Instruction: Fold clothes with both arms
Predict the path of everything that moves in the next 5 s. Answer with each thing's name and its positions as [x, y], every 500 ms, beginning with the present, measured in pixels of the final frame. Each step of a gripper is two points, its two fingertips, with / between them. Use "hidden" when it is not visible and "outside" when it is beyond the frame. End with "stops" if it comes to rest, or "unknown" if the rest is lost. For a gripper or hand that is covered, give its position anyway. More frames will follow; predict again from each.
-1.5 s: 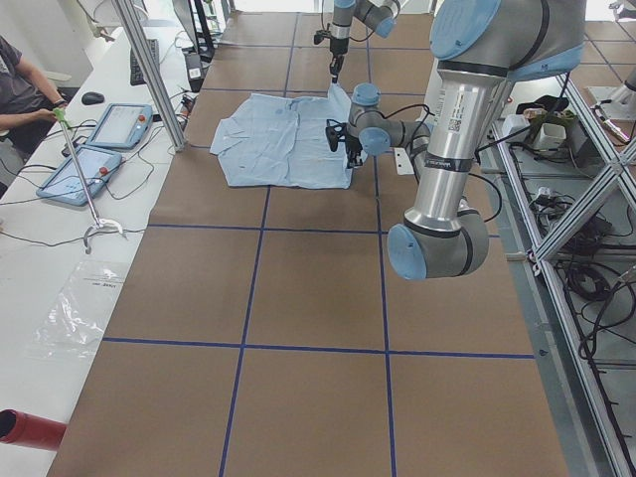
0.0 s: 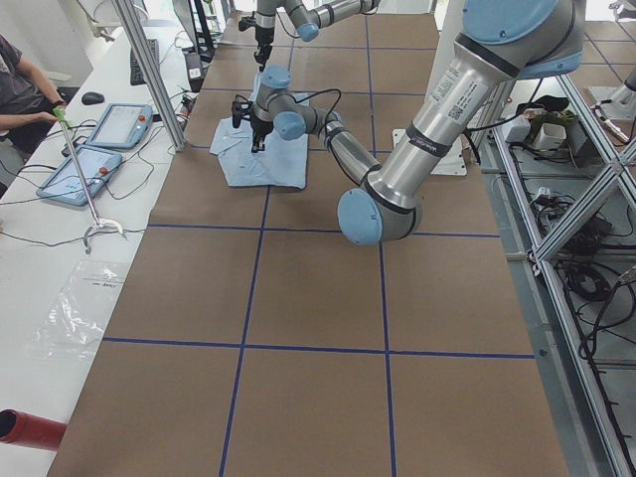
light blue shirt: [263, 141] [264, 141] [264, 142] [264, 142] [264, 142] [264, 142] [264, 142] [265, 141] [273, 136] [306, 127] [340, 118]
robot's left gripper: [257, 151]/[257, 151] [238, 163]/[238, 163] [234, 169]/[234, 169] [234, 174]/[234, 161] [236, 173]/[235, 153] [238, 170]/[237, 149] [239, 173]/[238, 152] [239, 175]/[238, 155] [240, 175]/[239, 155] [244, 175]/[243, 155] [253, 174]/[252, 153]
robot's right gripper: [263, 72]/[263, 72] [258, 74]/[258, 74] [254, 78]/[254, 78] [252, 82]/[256, 78] [265, 89]/[272, 81] [291, 95]/[297, 86] [299, 100]/[303, 91] [302, 99]/[303, 98] [315, 89]/[315, 89] [364, 82]/[364, 82] [409, 88]/[408, 87]

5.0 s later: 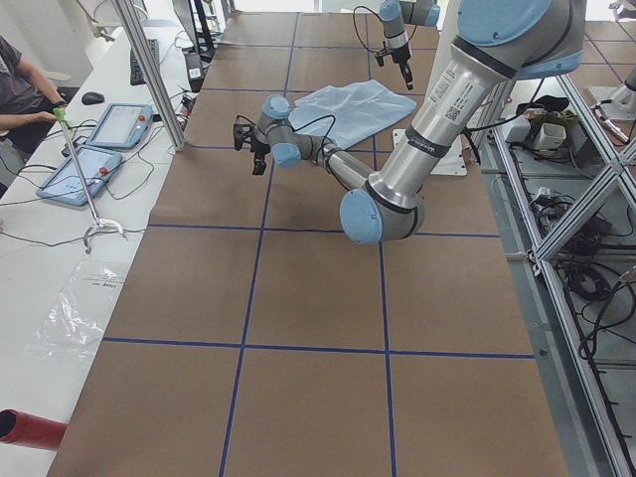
light blue shirt: [341, 117] [341, 118] [341, 118] [341, 118] [341, 118] [341, 118] [336, 121] [330, 124] [316, 130] [302, 135] [296, 137]
robot's left gripper: [254, 174]/[252, 153] [271, 167]/[269, 146] [316, 161]/[310, 143] [329, 164]/[323, 148] [324, 163]/[320, 151] [319, 163]/[316, 154] [317, 157]/[316, 154] [293, 155]/[292, 155] [258, 154]/[258, 154] [231, 149]/[231, 149] [226, 151]/[226, 151]
robot's right gripper: [409, 89]/[409, 87] [386, 92]/[384, 87] [355, 78]/[356, 74] [350, 77]/[352, 73] [350, 77]/[351, 73] [349, 77]/[351, 73] [347, 76]/[349, 72] [343, 75]/[345, 70] [339, 74]/[342, 69] [336, 75]/[339, 70] [334, 76]/[337, 71]

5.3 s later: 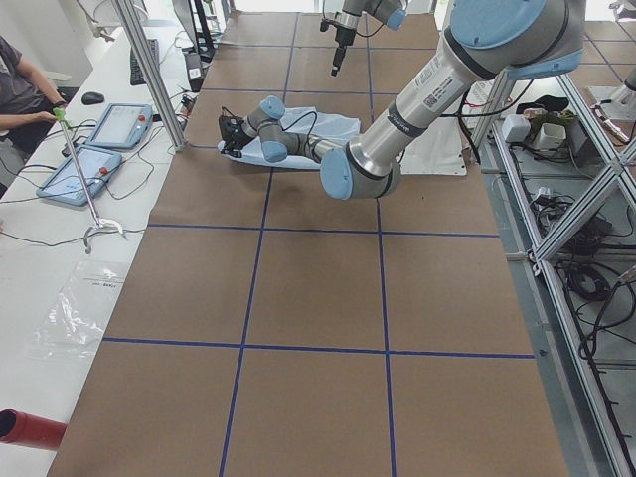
robot's left gripper: [223, 153]/[223, 152] [222, 160]/[221, 148] [236, 163]/[235, 142] [276, 158]/[273, 138] [322, 159]/[315, 139] [342, 163]/[335, 143] [354, 165]/[347, 146] [357, 170]/[350, 152] [358, 169]/[352, 153] [359, 170]/[353, 155] [357, 168]/[354, 159]

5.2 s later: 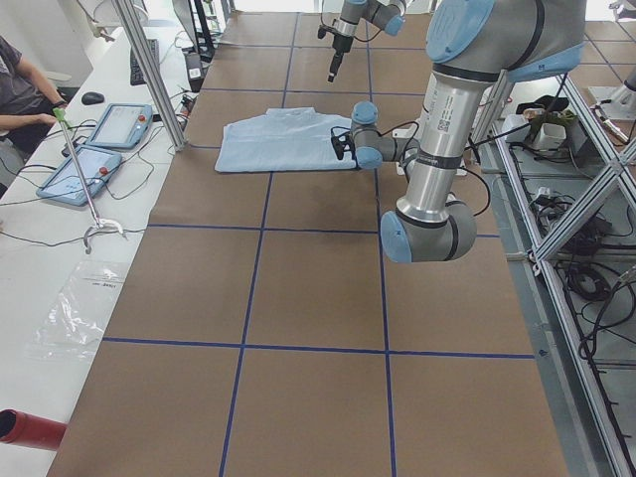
robot's left gripper: [357, 167]/[354, 159] [356, 162]/[355, 161] [357, 153]/[357, 153] stops
robot's right gripper: [330, 82]/[333, 76] [330, 83]/[333, 76] [338, 92]/[343, 86] [348, 108]/[355, 101] [348, 123]/[358, 113] [349, 126]/[361, 117] [350, 129]/[362, 119] [349, 130]/[362, 120] [350, 131]/[361, 121] [352, 130]/[359, 124] [355, 127]/[355, 127]

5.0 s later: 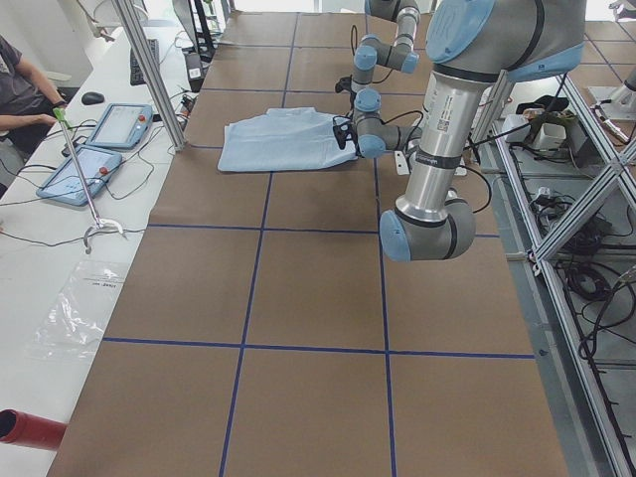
light blue shirt: [289, 141] [303, 141] [316, 140] [326, 141] [320, 142] [314, 144] [309, 146] [306, 146] stops
robot's left gripper: [357, 155]/[357, 155] [358, 150]/[358, 150] [373, 131]/[373, 131] [392, 119]/[392, 119] [373, 125]/[373, 125] [331, 126]/[331, 126] [298, 140]/[298, 140] [290, 148]/[290, 148] [285, 152]/[285, 152] [282, 157]/[282, 157] [280, 161]/[279, 157]
robot's right gripper: [355, 127]/[355, 127] [357, 119]/[357, 119] [369, 111]/[369, 111] [386, 103]/[386, 103] [361, 105]/[361, 104] [333, 102]/[334, 102] [313, 105]/[313, 105] [291, 116]/[291, 116] [277, 120]/[277, 120] [272, 128]/[272, 128] [272, 131]/[274, 130]

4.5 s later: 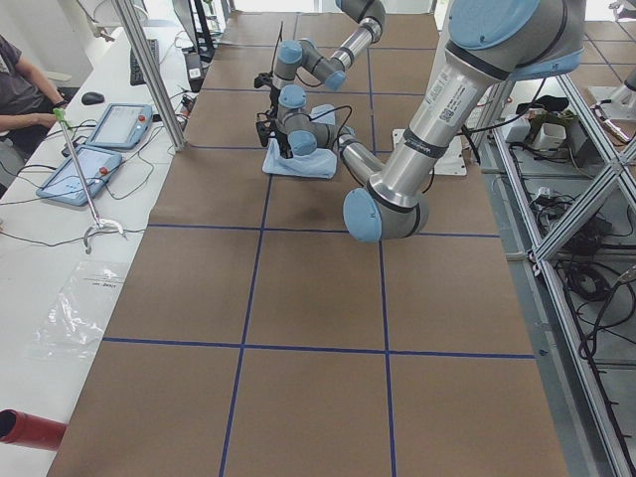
robot's left gripper: [282, 157]/[282, 157] [280, 161]/[279, 157] [267, 166]/[261, 149] [255, 178]/[251, 156] [240, 214]/[245, 190] [246, 279]/[258, 252] [255, 308]/[265, 278] [268, 326]/[274, 294] [273, 348]/[282, 314] stops
robot's right gripper: [272, 128]/[273, 128] [272, 131]/[273, 130] [265, 126]/[275, 119] [258, 112]/[268, 103] [262, 75]/[264, 63] [287, 39]/[285, 29] [301, 25]/[297, 16] [308, 13]/[307, 6] [312, 3]/outside outside [315, 1]/outside

